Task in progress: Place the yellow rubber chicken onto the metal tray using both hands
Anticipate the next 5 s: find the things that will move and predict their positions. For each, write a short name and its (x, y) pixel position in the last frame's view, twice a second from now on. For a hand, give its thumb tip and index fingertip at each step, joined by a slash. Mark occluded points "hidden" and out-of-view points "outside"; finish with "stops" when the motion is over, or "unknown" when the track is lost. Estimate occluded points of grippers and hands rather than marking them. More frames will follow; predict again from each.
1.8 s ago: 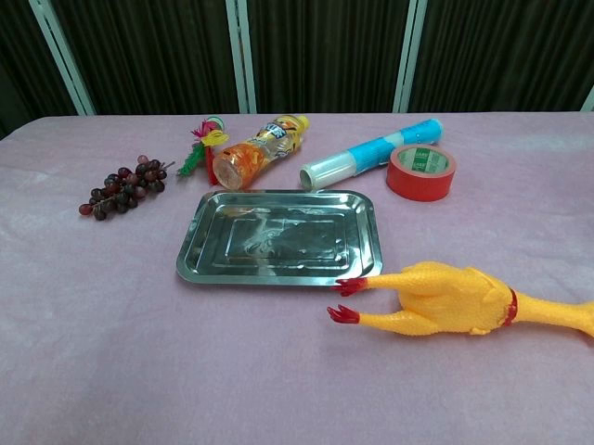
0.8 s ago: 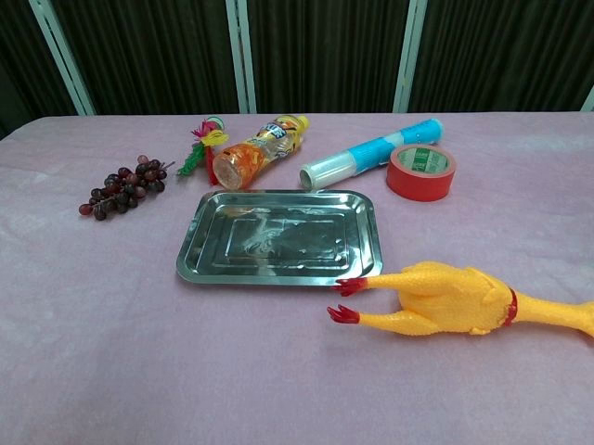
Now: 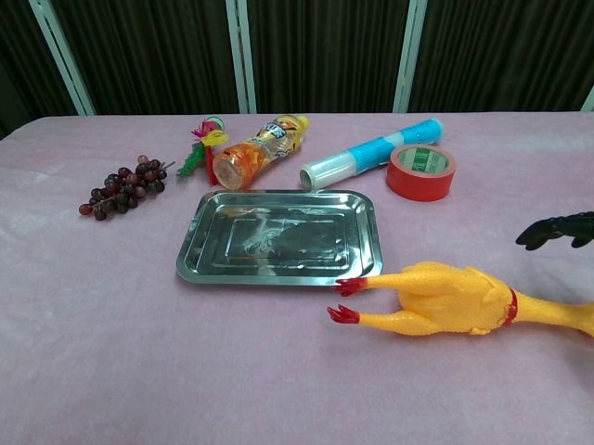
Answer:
yellow rubber chicken: (475, 302) (475, 302) (475, 302) (474, 295) (476, 280) (480, 247) (455, 207) (420, 184) (405, 183) (397, 172) (397, 174)
left robot hand: outside outside outside outside outside outside (122, 188)/(191, 73) (241, 216)/(312, 95) (318, 218)/(371, 108) (368, 184)/(387, 123) (372, 180)/(385, 126)
right robot hand: (592, 317)/(517, 242) (572, 339)/(520, 273) (547, 337)/(504, 279) (533, 313)/(507, 277) (533, 288)/(516, 265) (546, 256)/(528, 232) (524, 218)/(505, 189) (488, 196)/(471, 165) (475, 190)/(458, 160) (469, 184)/(453, 152) (467, 188)/(451, 155)

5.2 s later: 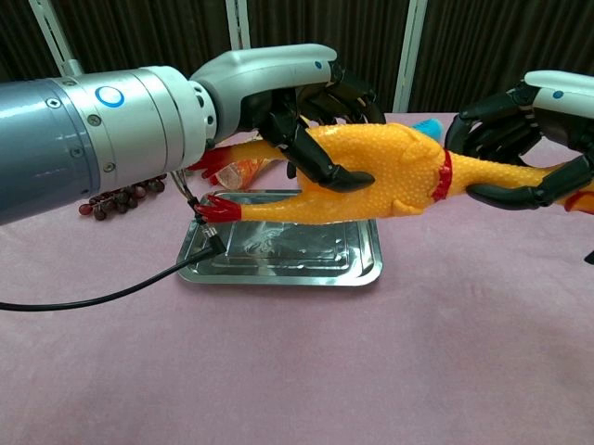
yellow rubber chicken: (397, 174) (399, 171) (404, 169) (408, 173) (408, 171) (409, 163) (413, 156) (420, 151) (370, 146) (275, 181) (287, 199)
left robot hand: (373, 179)/(384, 127) (357, 200)/(379, 80) (378, 206)/(394, 92) (375, 173)/(399, 109) (375, 171)/(399, 125) (374, 158)/(388, 112) (353, 146)/(366, 81) (305, 129)/(315, 22) (173, 87)/(166, 16) (50, 92)/(67, 6) (38, 110)/(49, 2)
right robot hand: (467, 190)/(450, 156) (469, 179)/(455, 148) (474, 177)/(460, 147) (479, 179)/(464, 150) (480, 171)/(465, 143) (482, 165)/(468, 137) (490, 159)/(478, 131) (496, 159)/(484, 130) (442, 149)/(432, 123) (334, 176)/(328, 155) (335, 194)/(329, 175)

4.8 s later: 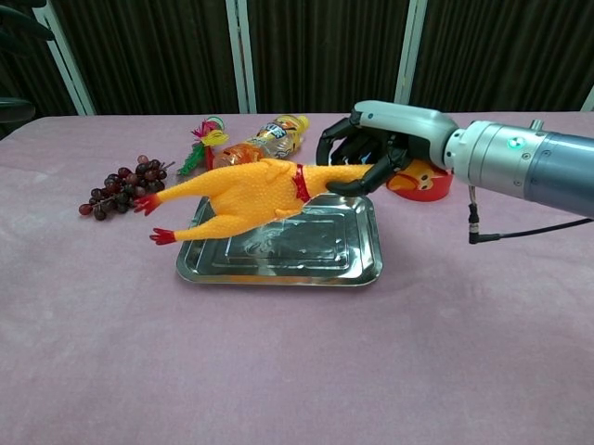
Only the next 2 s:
yellow rubber chicken: (278, 190) (300, 211) (311, 225) stops
left robot hand: (34, 110)/(46, 3) (45, 108)/(54, 2) (45, 108)/(53, 1) (28, 102)/(31, 0) outside
right robot hand: (327, 186)/(321, 167) (347, 206)/(341, 188) (365, 205)/(333, 134) (403, 172)/(376, 88) (575, 108)/(559, 48)

